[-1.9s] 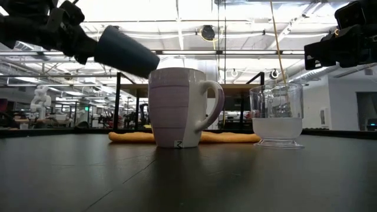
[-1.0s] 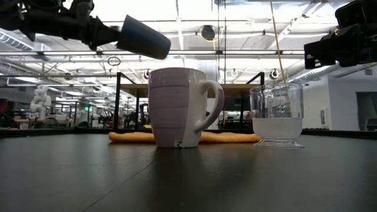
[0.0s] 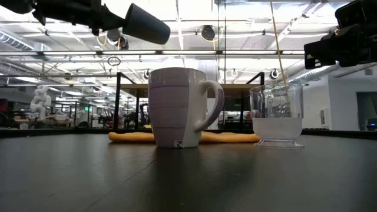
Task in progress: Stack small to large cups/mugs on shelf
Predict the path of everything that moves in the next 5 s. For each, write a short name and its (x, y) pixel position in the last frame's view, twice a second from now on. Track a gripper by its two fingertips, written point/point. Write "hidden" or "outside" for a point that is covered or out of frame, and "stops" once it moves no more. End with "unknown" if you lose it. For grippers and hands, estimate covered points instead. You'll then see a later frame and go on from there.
dark blue plastic cup: (146, 25) (149, 24) (150, 20) (151, 18) (150, 21) (150, 24) (149, 26) (148, 30) (148, 35) (148, 41) (143, 45)
left gripper: (135, 24)/(137, 25) (139, 23)/(141, 24) (141, 18)/(142, 19) (142, 14)/(144, 15) (142, 16)/(144, 18) (143, 19)/(145, 20) (142, 20)/(144, 21) (141, 23)/(143, 24) (141, 28)/(143, 29) (141, 33)/(143, 34) (137, 37)/(139, 38)

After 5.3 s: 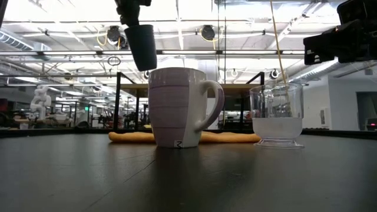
dark blue plastic cup: (142, 47) (136, 49) (139, 54) (140, 52) (139, 56) (138, 61) stops
left gripper: (137, 38)/(138, 39) (131, 40)/(133, 41) (134, 46)/(136, 47) (135, 43)/(137, 44) (134, 47)/(136, 49) (134, 52)/(135, 53) stops

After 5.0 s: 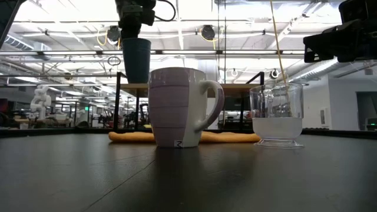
dark blue plastic cup: (137, 60) (143, 61) (148, 62) stops
left gripper: (131, 51)/(133, 52) (138, 52)/(139, 53) (143, 53)/(144, 54) (143, 53)/(144, 54) (141, 53)/(143, 54) (140, 54)/(142, 55) (141, 53)/(143, 54) stops

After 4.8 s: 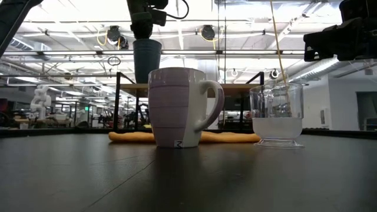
dark blue plastic cup: (147, 61) (145, 60) (148, 60) (149, 61) (151, 60) (153, 59) (155, 58) (155, 58) (156, 60) stops
left gripper: (143, 52)/(145, 53) (143, 51)/(144, 52) (144, 50)/(146, 51) (146, 49)/(148, 50) (148, 48)/(150, 49) (150, 47)/(152, 48) (152, 46)/(154, 47) (153, 46)/(154, 47) (152, 47)/(154, 49) stops

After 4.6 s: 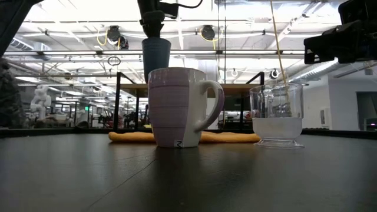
left gripper: (154, 49)/(156, 50) (154, 50)/(155, 51) (153, 51)/(155, 52) (153, 52)/(155, 53) (152, 53)/(154, 54) (152, 53)/(154, 55) (153, 52)/(156, 54) (154, 52)/(157, 54) (153, 50)/(157, 52) (154, 43)/(156, 45) (151, 34)/(153, 32)

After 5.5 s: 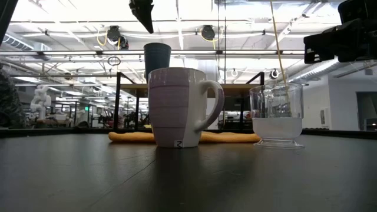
left gripper: (151, 34)/(153, 32) (153, 33)/(156, 32) (156, 9)/(158, 8) outside outside outside (109, 10)/(109, 14) (109, 25)/(108, 30) (94, 23)/(94, 28) (91, 38)/(91, 42) (96, 52)/(96, 57)

